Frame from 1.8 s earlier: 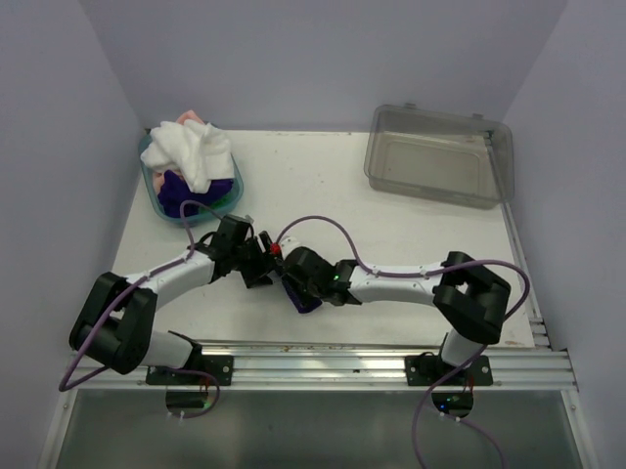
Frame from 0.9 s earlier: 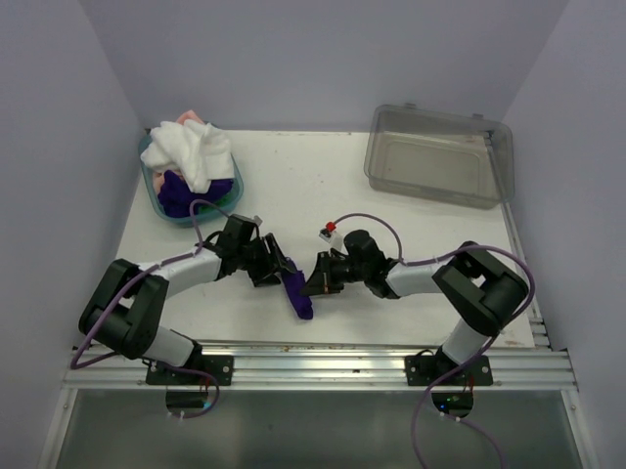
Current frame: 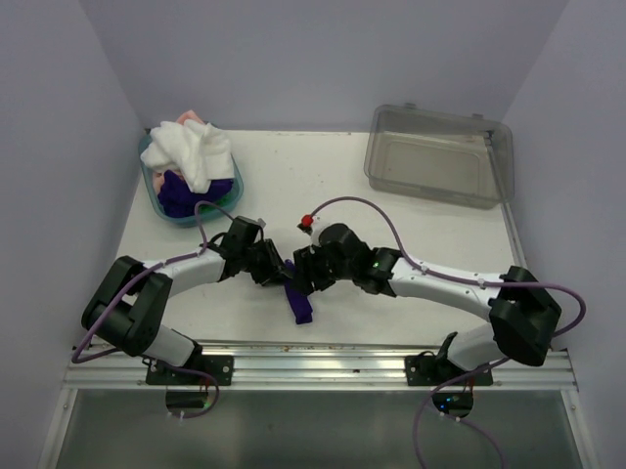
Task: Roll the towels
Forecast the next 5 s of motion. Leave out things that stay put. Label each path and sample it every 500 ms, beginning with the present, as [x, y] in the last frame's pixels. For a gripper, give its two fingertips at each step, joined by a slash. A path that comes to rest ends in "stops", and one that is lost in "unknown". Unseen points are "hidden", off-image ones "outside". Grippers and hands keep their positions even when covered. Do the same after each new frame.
small rolled purple towel: [297, 292] [298, 293] [298, 292] [298, 290] [306, 286] [309, 256] [339, 189] [404, 152] [436, 137] [450, 140] [468, 152]
robot's left gripper: [288, 280]/[293, 276] [286, 280]/[292, 276] [285, 281]/[291, 276] [284, 280]/[291, 276] [281, 280]/[296, 270] [268, 251]/[282, 240] [267, 242]/[281, 233] [267, 246]/[282, 236] [269, 243]/[284, 233] stops
robot's right gripper: [292, 286]/[305, 279] [293, 306]/[306, 292] [289, 306]/[302, 293] [290, 306]/[301, 296] [303, 298]/[306, 296] [311, 275]/[314, 273] [331, 198]/[335, 198] [412, 149]/[415, 152] [434, 133]/[435, 136] [448, 140]/[449, 143] [460, 152]/[460, 155]

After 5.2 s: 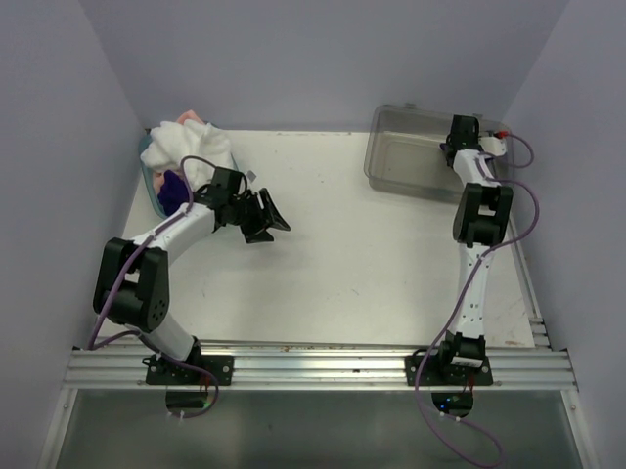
large white towel: [191, 152] [191, 152] [191, 152] [191, 152] [191, 152] [191, 152] [191, 152] [191, 152] [191, 152] [222, 171] [254, 190]
robot's left gripper: [274, 238]/[289, 228] [283, 243]/[298, 235] [287, 246]/[303, 238] [287, 248]/[303, 240] [287, 249]/[305, 240] [283, 248]/[307, 237] [262, 214]/[290, 203] [233, 199]/[265, 188] [198, 150]/[231, 141] [199, 140]/[199, 140] [216, 65]/[216, 65]
robot's right gripper: [458, 152]/[459, 155] [457, 139]/[458, 154] [458, 139]/[459, 156] [460, 134]/[461, 152] [460, 144]/[460, 164] [454, 135]/[459, 155] [399, 110]/[420, 120] [371, 153]/[403, 154] [370, 210]/[402, 206] [371, 217]/[403, 214] [376, 214]/[408, 213]

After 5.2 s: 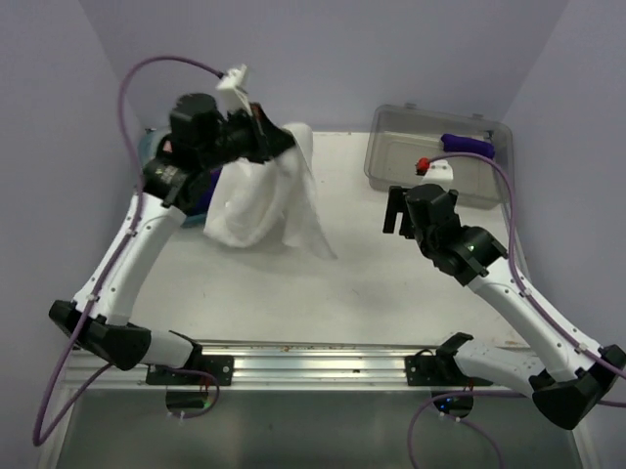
large white towel: [269, 198] [303, 252] [303, 252] [303, 252] [303, 252] [303, 252] [312, 242] [314, 208] [309, 186] [326, 230] [332, 239]
teal plastic basket: [190, 177] [190, 177] [189, 176] [181, 166] [177, 160] stops
pink towel: [186, 150] [186, 150] [185, 149] [184, 141] stops
crumpled purple towel: [193, 191] [193, 191] [193, 191] [183, 183] [175, 179] stops
robot's left gripper: [297, 141]/[297, 141] [292, 214]/[316, 213] [243, 215]/[263, 208] [209, 212]/[227, 201] [228, 211]/[250, 203] [269, 259]/[292, 255] [290, 226]/[290, 226] [253, 133]/[253, 133] [241, 95]/[241, 95] [281, 144]/[309, 137] [298, 243]/[319, 245]
robot's right gripper: [391, 213]/[425, 215] [384, 238]/[418, 238] [363, 267]/[393, 265] [361, 269]/[391, 267] [362, 280]/[392, 280] [385, 267]/[415, 276] [387, 257]/[387, 257] [411, 160]/[411, 160] [419, 172]/[419, 172] [408, 256]/[423, 261] [405, 256]/[428, 263]

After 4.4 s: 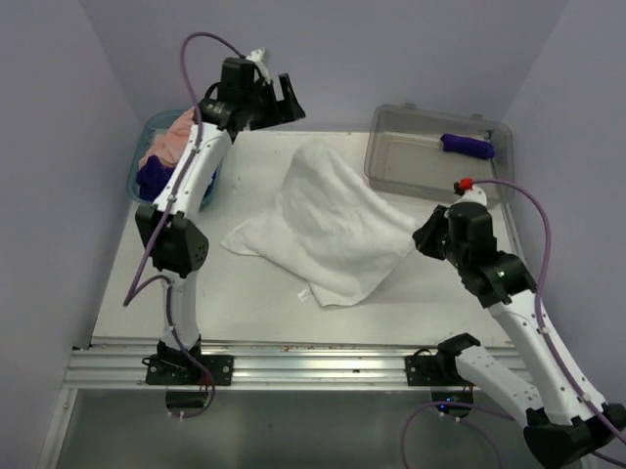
large white towel: [325, 229] [331, 238] [335, 243] [336, 240] [336, 231] [340, 218] [330, 228] [319, 238] [315, 242] [317, 240] [332, 218]
robot's left gripper: [277, 120]/[304, 114] [297, 211]/[319, 212] [301, 298]/[323, 298] [313, 290]/[313, 290] [292, 235]/[292, 235] [274, 185]/[274, 185] [239, 187]/[239, 187] [220, 243]/[220, 243] [219, 241]/[219, 241] [218, 240]/[218, 240] [223, 212]/[223, 212]
robot's right gripper: [414, 233]/[418, 234] [406, 257]/[429, 263] [399, 243]/[423, 249] [416, 246]/[441, 260] [402, 264]/[418, 276] [425, 184]/[425, 184] [421, 216]/[421, 216] [425, 244]/[439, 252] [368, 215]/[386, 217] [379, 221]/[379, 221] [401, 179]/[401, 179]

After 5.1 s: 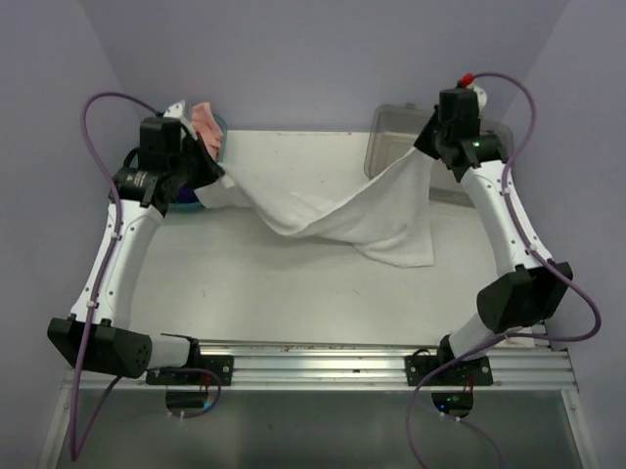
large white towel: [337, 210] [328, 193] [328, 221] [328, 244] [328, 244] [328, 244] [328, 245] [330, 247] [325, 251] [316, 246] [313, 241]
robot's left gripper: [222, 171]/[222, 171] [220, 183]/[220, 183] [213, 249]/[240, 241] [192, 281]/[219, 262] [201, 308]/[218, 291] [200, 299]/[215, 283] [203, 291]/[210, 283] [198, 259]/[198, 259] [173, 248]/[173, 248] stops
robot's right gripper: [421, 141]/[421, 141] [461, 199]/[461, 199] [437, 255]/[456, 268] [418, 251]/[437, 261] [412, 249]/[431, 258] [412, 250]/[431, 258] [412, 250]/[432, 259] [416, 268]/[436, 279] [421, 286]/[437, 297] [415, 283]/[426, 290] [403, 244]/[415, 250]

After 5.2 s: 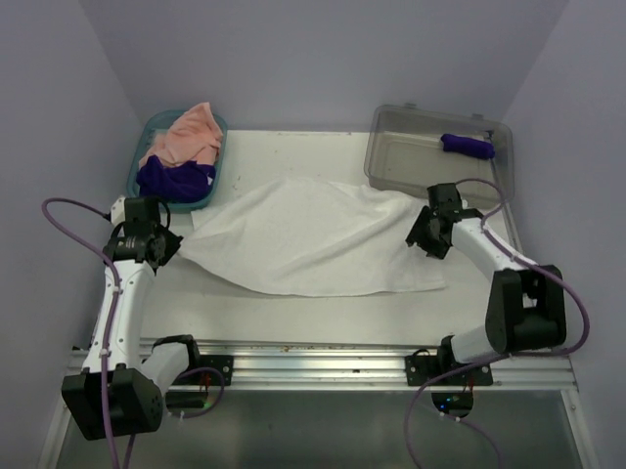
large white towel: [313, 239] [313, 240] [312, 236] [311, 227] [324, 211] [330, 282] [329, 285] [322, 272] [316, 261] [314, 253] [314, 264]
robot's left gripper: [173, 248]/[173, 248] [174, 249]/[174, 249] [173, 249]/[173, 249] [169, 228]/[169, 228] [125, 152]/[125, 152] [74, 187]/[74, 187] [169, 214]/[169, 214] [192, 212]/[192, 212] [183, 179]/[183, 179] [181, 206]/[181, 206] [181, 258]/[181, 258]
robot's right gripper: [411, 245]/[427, 253] [428, 276]/[444, 288] [428, 272]/[434, 278] [451, 221]/[451, 221] [545, 158]/[545, 158] [621, 210]/[621, 210] [506, 210]/[506, 210] [463, 198]/[463, 198] [472, 186]/[472, 186] [470, 205]/[470, 205] [466, 258]/[466, 258]

